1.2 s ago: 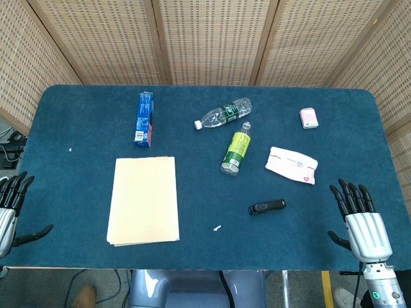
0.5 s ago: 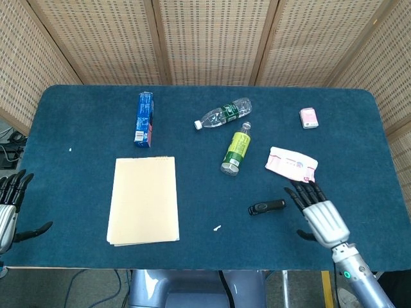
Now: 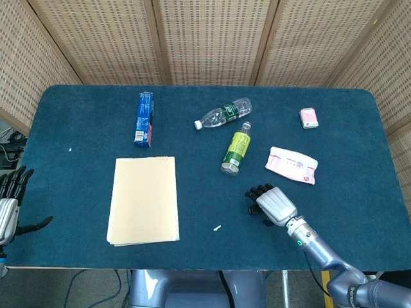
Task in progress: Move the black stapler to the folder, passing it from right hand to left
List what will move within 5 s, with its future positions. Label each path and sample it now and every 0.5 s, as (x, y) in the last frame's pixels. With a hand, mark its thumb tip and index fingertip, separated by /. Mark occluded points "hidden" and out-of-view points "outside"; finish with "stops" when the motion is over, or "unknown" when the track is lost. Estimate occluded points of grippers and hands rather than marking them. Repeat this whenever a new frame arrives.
black stapler: (267, 207) (267, 207) (262, 206) (230, 204) (199, 211) stops
left robot hand: (52, 217)/(33, 169) (52, 216)/(34, 169) (53, 217)/(35, 170) (52, 216)/(33, 168) (47, 211)/(27, 164) (45, 209)/(24, 163) (47, 209)/(26, 163) (50, 210)/(30, 164) (71, 208)/(60, 159) (118, 209)/(133, 172) (162, 209)/(190, 193)
right robot hand: (263, 222)/(246, 194) (268, 216)/(256, 196) (265, 213)/(256, 197) (230, 211)/(221, 196) (198, 218)/(186, 209) (194, 222)/(181, 217) (198, 218)/(182, 210) (210, 203)/(189, 187) (277, 203)/(262, 170) (315, 219)/(311, 175) (323, 221)/(321, 177)

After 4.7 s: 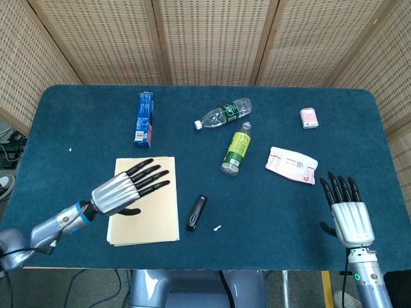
black stapler: (196, 213) (196, 213) (196, 213) (196, 213) (196, 213) (195, 212) (193, 209) (176, 198) (146, 198) (132, 205) (134, 208)
left robot hand: (141, 211)/(170, 182) (176, 207)/(204, 200) (194, 216)/(220, 215) (196, 220)/(221, 220) (194, 223)/(216, 222) (193, 224)/(212, 222) (192, 221)/(206, 222) (176, 212)/(186, 214) (147, 212)/(157, 214) (132, 218)/(141, 221) (133, 221)/(143, 223)
right robot hand: (321, 223)/(320, 178) (324, 220)/(322, 176) (324, 219)/(321, 176) (328, 217)/(325, 174) (328, 218)/(326, 174) (328, 218)/(325, 174) (327, 218)/(325, 174) (325, 220)/(323, 175) (321, 222)/(317, 178) stops

